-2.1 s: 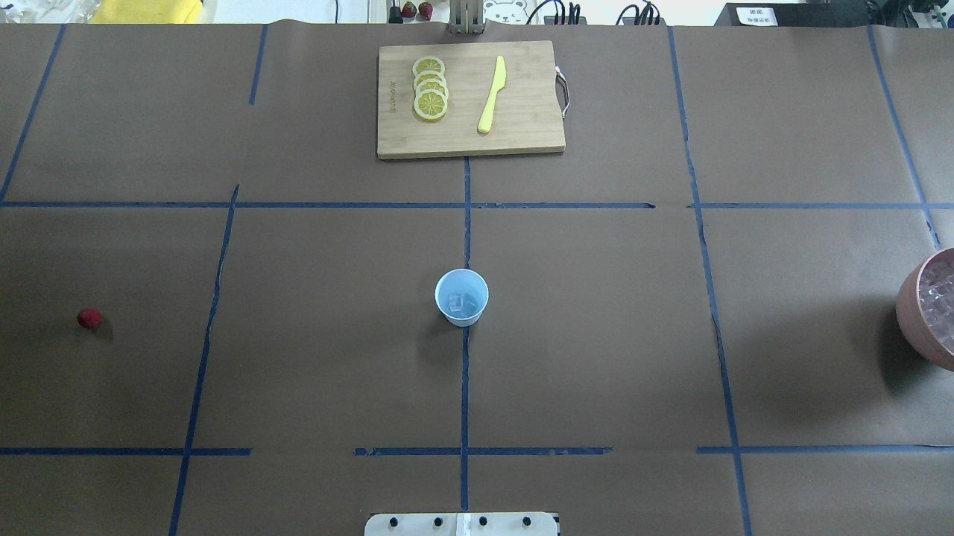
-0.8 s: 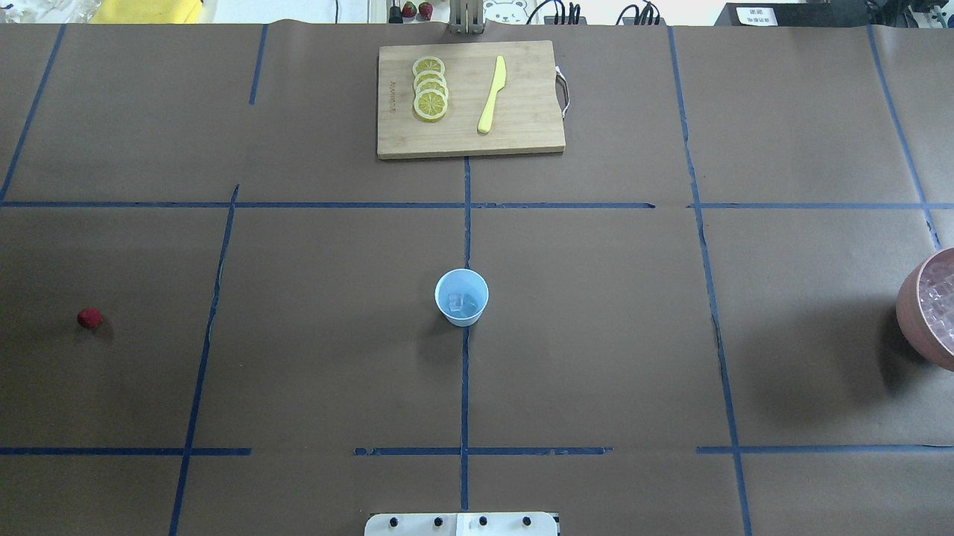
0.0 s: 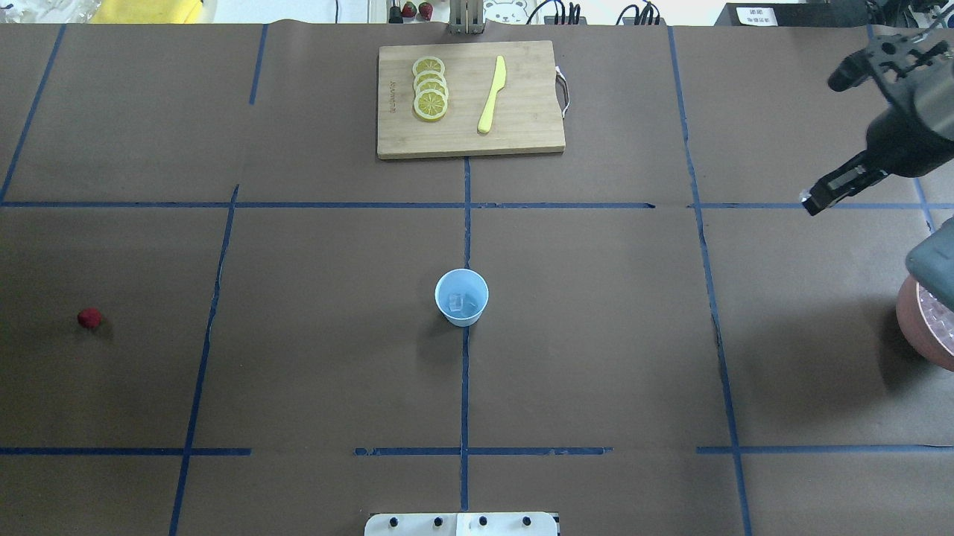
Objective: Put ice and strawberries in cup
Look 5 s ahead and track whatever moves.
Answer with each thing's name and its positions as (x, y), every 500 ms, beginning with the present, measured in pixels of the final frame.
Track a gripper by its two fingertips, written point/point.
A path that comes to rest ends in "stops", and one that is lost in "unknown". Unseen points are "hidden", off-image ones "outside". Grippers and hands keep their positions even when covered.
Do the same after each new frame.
clear ice cube: (805, 198) (635, 246) (496, 294) (468, 304) stops
robot's left gripper: outside outside outside outside outside outside outside outside (12, 292)/(73, 287) (45, 313)/(104, 309) (58, 309)/(115, 305)
robot's right gripper: (798, 211)/(812, 204) (602, 262)/(619, 259) (488, 299)/(505, 297) (458, 305)/(475, 303) (456, 305)/(474, 303) (434, 297)/(493, 290) (516, 257)/(582, 252) (626, 228)/(692, 217) (739, 198)/(805, 183) (807, 196)/(872, 180) (811, 196)/(876, 181)

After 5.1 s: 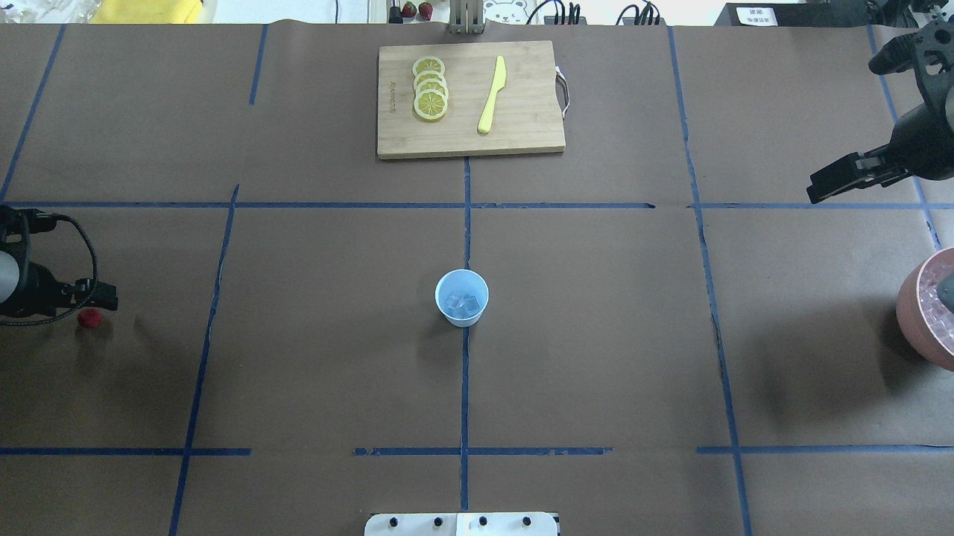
red strawberry: (89, 317) (89, 317) (89, 317) (89, 317) (92, 312) (95, 308) (131, 287) (210, 254) (365, 262) (438, 270) (458, 289)
robot's left gripper: (58, 309)/(115, 305) (57, 310)/(112, 306) (58, 313)/(110, 308) (61, 314)/(109, 310) (78, 314)/(99, 312) (84, 311)/(104, 309) (128, 269)/(150, 266) (243, 253)/(266, 248) (354, 259)/(375, 253) (433, 264)/(453, 258) (447, 288)/(467, 282)
robot's right gripper: (811, 196)/(876, 181) (810, 196)/(875, 180) (810, 196)/(875, 180) (810, 196)/(875, 180) (810, 196)/(875, 180) (814, 193)/(879, 178) (875, 190)/(940, 174) outside outside outside outside

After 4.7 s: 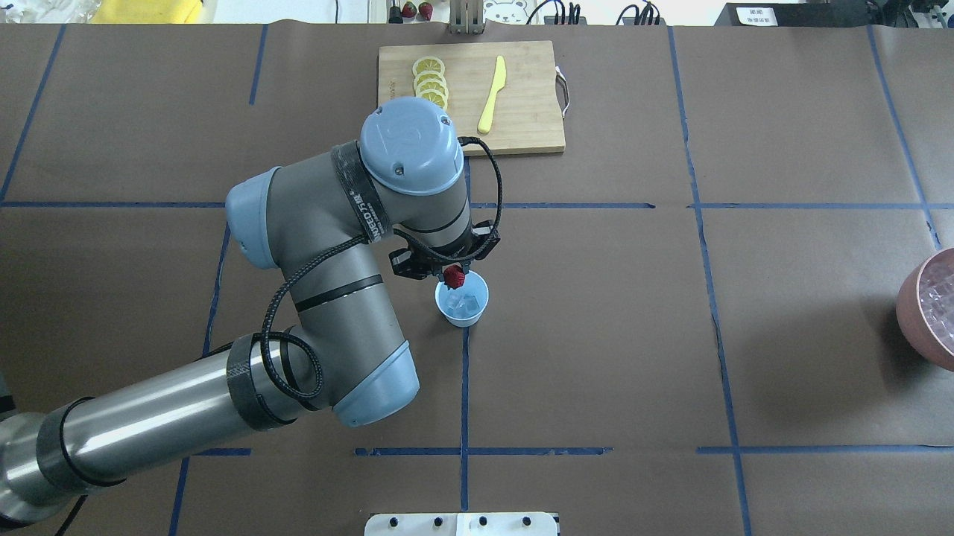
red strawberry: (453, 277) (461, 296) (456, 301) stops
robot's left gripper: (443, 274)/(462, 268) (450, 294)/(469, 288) (441, 299)/(474, 289) (428, 291)/(488, 273) (381, 244)/(446, 231) (260, 196)/(329, 194) (134, 141)/(208, 151) outside/(33, 147) outside outside outside

